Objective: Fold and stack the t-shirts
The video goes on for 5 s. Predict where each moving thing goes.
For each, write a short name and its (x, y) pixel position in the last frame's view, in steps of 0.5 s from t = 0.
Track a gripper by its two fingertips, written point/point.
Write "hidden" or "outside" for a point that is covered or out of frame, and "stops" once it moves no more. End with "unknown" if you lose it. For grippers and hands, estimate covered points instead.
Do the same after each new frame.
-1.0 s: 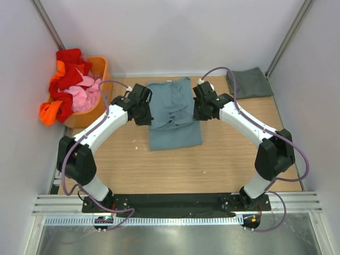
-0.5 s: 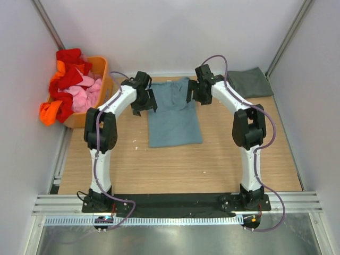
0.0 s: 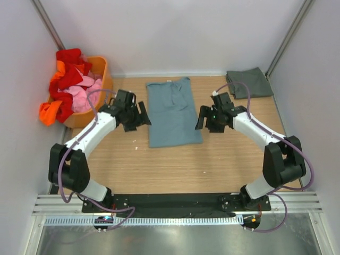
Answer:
blue-grey t-shirt: (173, 113) (173, 113) (173, 113) (176, 118) (177, 133) (177, 131) (176, 128) (177, 125) stops
robot's left gripper: (138, 129)/(151, 124) (144, 148)/(155, 142) (149, 147)/(153, 145) (154, 148)/(154, 148) (157, 164)/(157, 164) (150, 155)/(150, 155) (149, 127)/(149, 127) (148, 106)/(156, 103) (137, 111)/(150, 106) (148, 121)/(156, 118) (149, 123)/(156, 121)
robot's right gripper: (196, 128)/(210, 131) (195, 142)/(205, 145) (196, 141)/(199, 142) (199, 146)/(199, 146) (204, 161)/(204, 161) (206, 145)/(207, 145) (205, 124)/(205, 124) (196, 99)/(205, 102) (200, 102)/(215, 108) (195, 114)/(206, 121) (186, 108)/(193, 113)

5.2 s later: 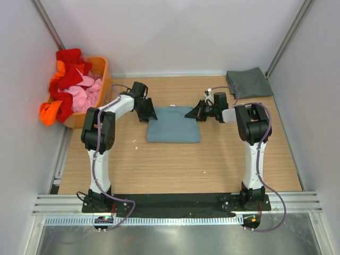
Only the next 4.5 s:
blue-grey t-shirt: (174, 125) (187, 113) (218, 95) (237, 86) (245, 79) (250, 78) (251, 84) stops
robot's left gripper: (150, 122)/(157, 119) (133, 124)/(146, 121) (117, 148)/(131, 145) (117, 147)/(131, 144) (117, 147)/(131, 143) (117, 147)/(131, 143) (116, 146)/(130, 143) (114, 146)/(128, 142) (113, 145)/(127, 141) (103, 144)/(117, 139)
robot's right gripper: (186, 118)/(186, 118) (194, 103)/(195, 104) (229, 81)/(230, 82) (243, 70)/(244, 70) (254, 63)/(255, 63) (259, 56)/(276, 60) (278, 64)/(292, 74) (239, 83)/(256, 92) (228, 116)/(245, 122) (231, 128)/(248, 134)

